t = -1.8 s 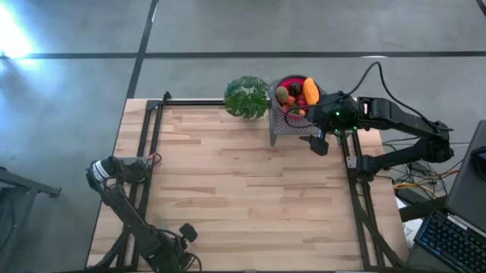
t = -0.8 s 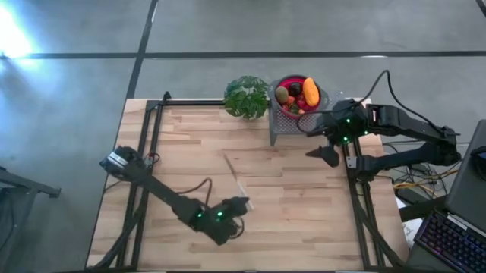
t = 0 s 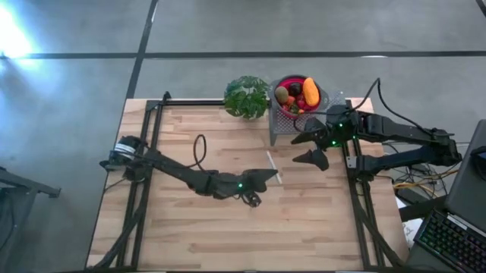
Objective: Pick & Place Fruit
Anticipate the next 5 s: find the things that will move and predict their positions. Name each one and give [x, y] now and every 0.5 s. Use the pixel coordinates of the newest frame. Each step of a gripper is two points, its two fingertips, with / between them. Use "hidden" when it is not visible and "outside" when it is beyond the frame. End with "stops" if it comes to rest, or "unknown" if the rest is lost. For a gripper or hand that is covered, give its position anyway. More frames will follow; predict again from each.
knife with pale handle: [269, 155] [283, 149] [287, 146] [290, 144] [289, 142] [289, 141] [289, 141] [293, 138] [308, 115] hidden hidden
robot's left gripper: [276, 170]/[275, 170] [289, 165]/[288, 165] [301, 163]/[300, 163] [298, 157]/[298, 157] [297, 154]/[296, 154] [298, 156]/[296, 156] [298, 154]/[292, 154] [296, 170]/[291, 176] [285, 186]/[277, 202] [242, 150]/[242, 170] [229, 148]/[229, 167]
robot's right gripper: [293, 160]/[292, 145] [290, 158]/[287, 144] [290, 158]/[287, 145] [290, 155]/[289, 149] [290, 153]/[290, 151] [290, 153]/[290, 152] [290, 154]/[290, 152] [291, 151]/[291, 150] [305, 128]/[306, 127] [320, 104]/[322, 103] [339, 98]/[340, 98]

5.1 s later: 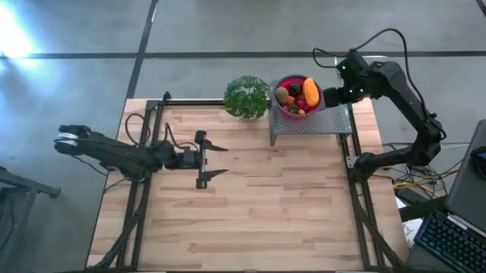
robot's right gripper: [340, 99]/[342, 98] [339, 106]/[341, 105] [341, 114]/[342, 113] [338, 117]/[339, 116] [336, 116]/[340, 116] [337, 114]/[338, 114] [335, 92]/[335, 92] [311, 114]/[311, 114] [303, 136]/[303, 136] [310, 140]/[310, 140] [313, 140]/[313, 140]

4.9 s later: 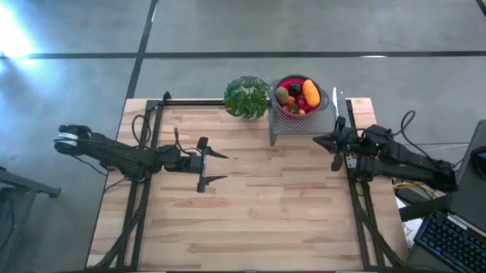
robot's left gripper: [229, 157]/[228, 175] [229, 157]/[228, 175] [229, 158]/[228, 175] [216, 157]/[215, 173] [199, 167]/[195, 182] stops
robot's right gripper: [312, 139]/[312, 139] [314, 143]/[314, 143] [308, 148]/[308, 148] stops

